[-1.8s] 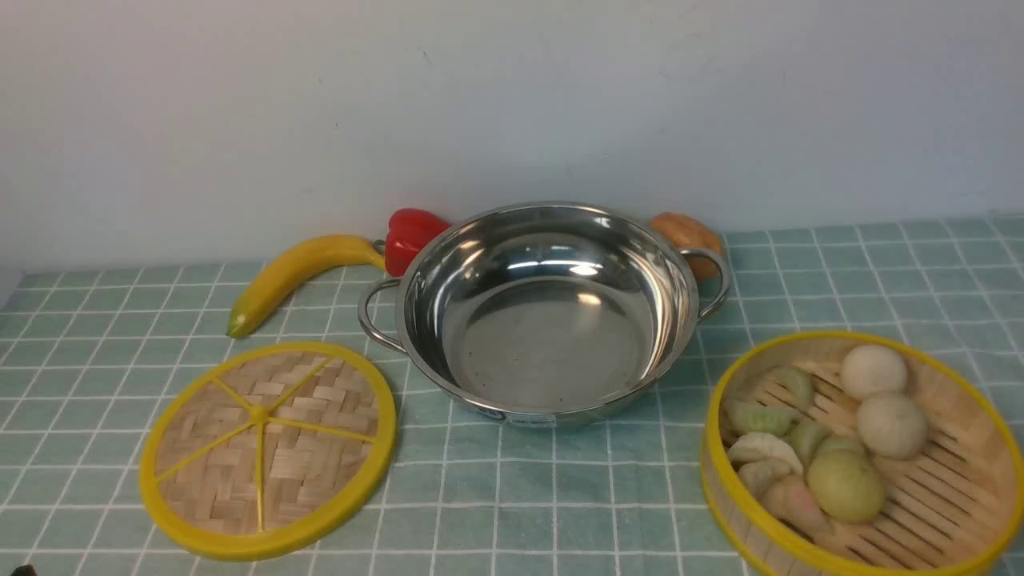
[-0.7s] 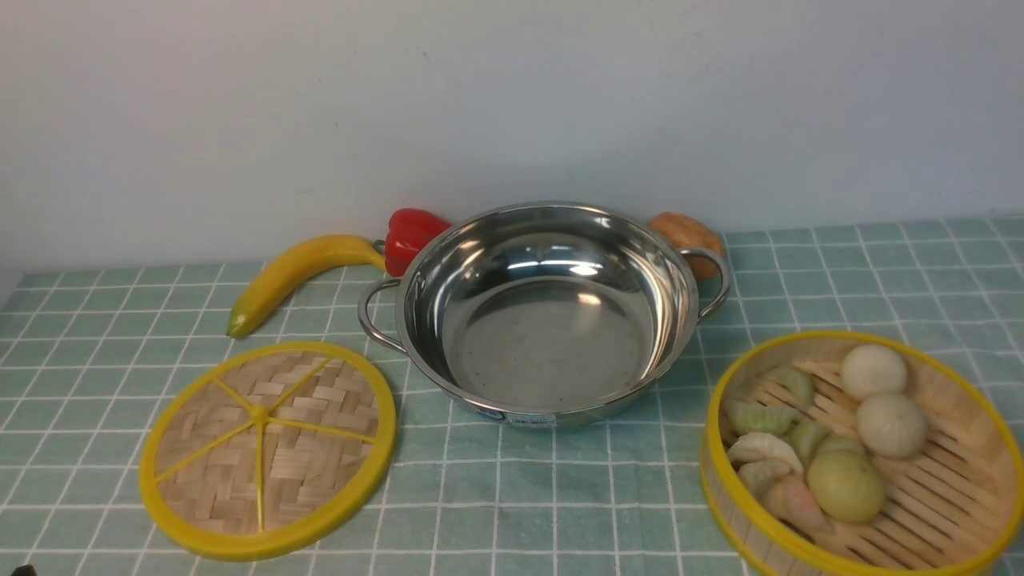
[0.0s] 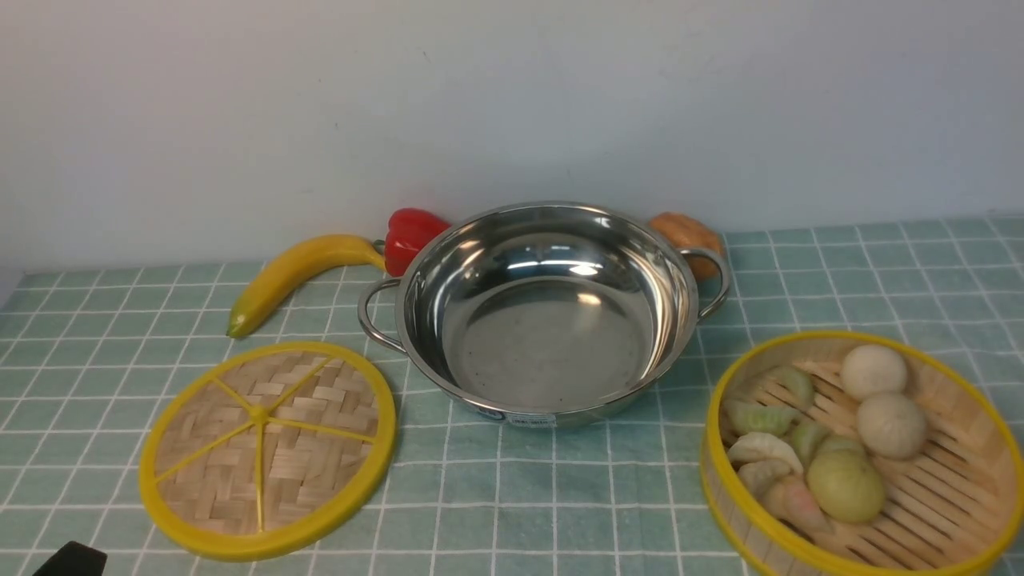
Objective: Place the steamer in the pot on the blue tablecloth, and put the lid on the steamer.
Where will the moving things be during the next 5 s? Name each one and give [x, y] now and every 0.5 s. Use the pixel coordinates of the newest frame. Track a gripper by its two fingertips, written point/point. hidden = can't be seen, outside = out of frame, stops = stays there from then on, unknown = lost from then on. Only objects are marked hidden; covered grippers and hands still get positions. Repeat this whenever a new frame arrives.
yellow-rimmed bamboo steamer with dumplings: [864, 462] [864, 462] [864, 462] [864, 462] [864, 462] [865, 464] [869, 485] [881, 513] [854, 374] [648, 242] [551, 252]
robot's left gripper: outside/[85, 558] outside outside outside/[47, 473] [78, 508]/[121, 505] [86, 507]/[128, 504] stops
robot's right gripper: outside outside outside outside outside [1000, 468]/outside [1007, 497]/[1020, 499] outside outside [762, 183]/[773, 183] [646, 221]/[656, 221]

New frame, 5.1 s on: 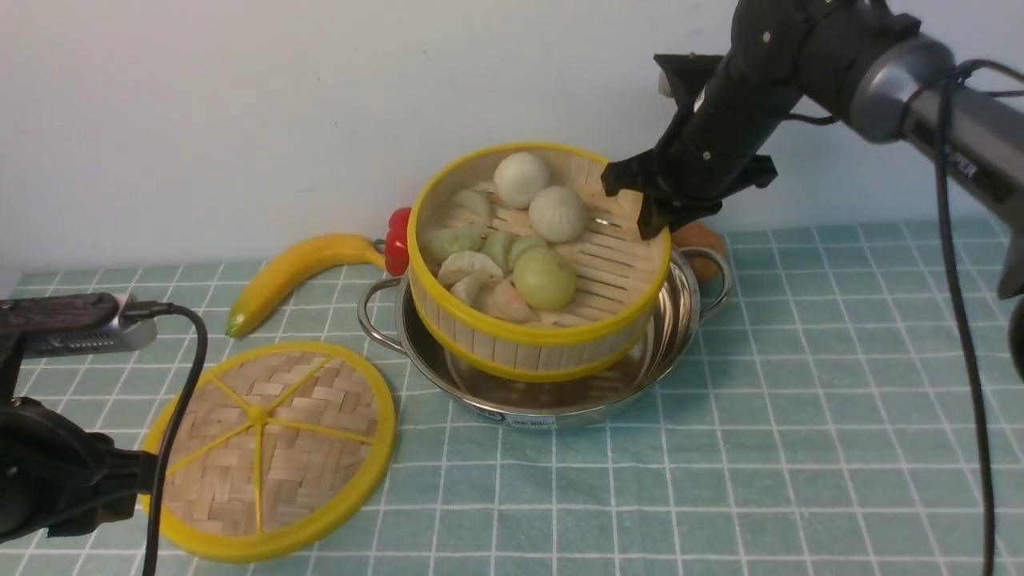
yellow-rimmed bamboo steamer with dumplings: [539, 261] [545, 294] [545, 308] stops
yellow-rimmed woven bamboo lid: [267, 450] [267, 450] [267, 450] [267, 450] [267, 450] [267, 450] [231, 430] [195, 411] [401, 304] [530, 253] [539, 275]
robot's left gripper: [86, 503]/[128, 500] [86, 501]/[129, 498] [86, 501]/[129, 498] [95, 454]/[136, 451] [204, 368]/[235, 363] [234, 416]/[263, 412] [273, 409]/[297, 408] [199, 372]/[216, 374] [387, 154]/[404, 161] [532, 211]/[546, 219] [547, 230]/[561, 237]
robot's right gripper: [643, 230]/[653, 230] [648, 278]/[657, 278] [639, 286]/[653, 286] [619, 252]/[658, 254] outside outside outside outside outside outside outside

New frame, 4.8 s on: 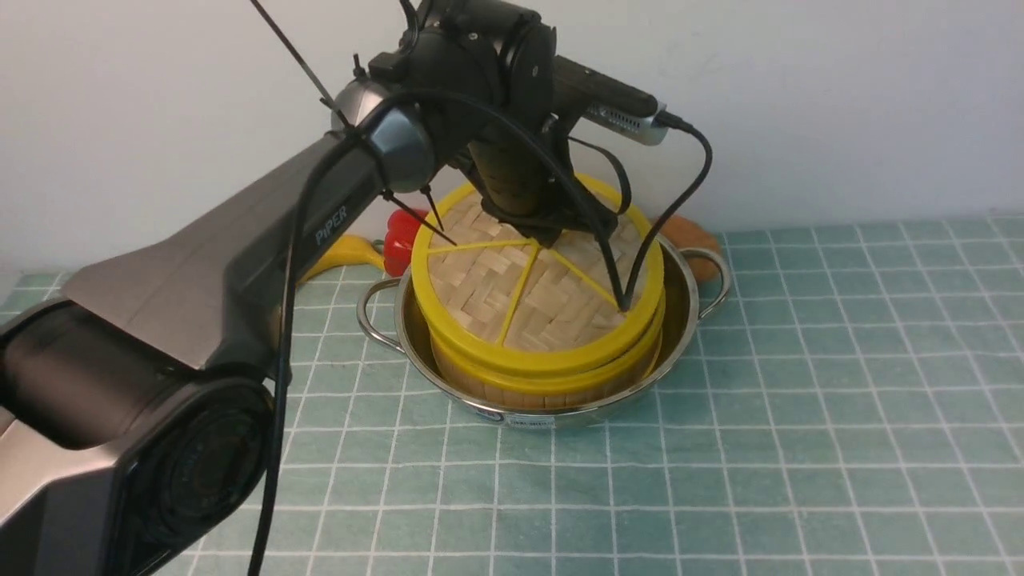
yellow-rimmed woven bamboo lid: [538, 274] [540, 276] [542, 278] [543, 283] [544, 287] [544, 291] stops
robot's left gripper: [541, 232]/[555, 239] [548, 232]/[562, 239] [547, 236]/[561, 243] [542, 229]/[557, 237] [545, 229]/[560, 236] [552, 236]/[567, 243] [542, 245]/[556, 252] [545, 254]/[559, 261] [536, 242]/[570, 260] [439, 72]/[520, 111] outside

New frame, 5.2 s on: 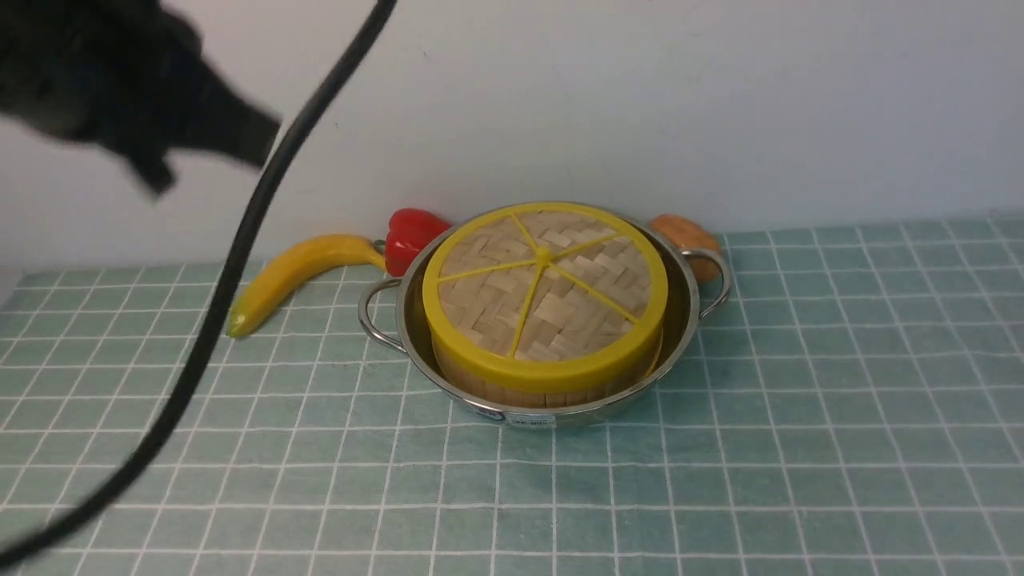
robot's left gripper: [193, 102]/[193, 102] [108, 477]/[109, 477] [60, 485]/[65, 487] outside outside outside outside outside stops

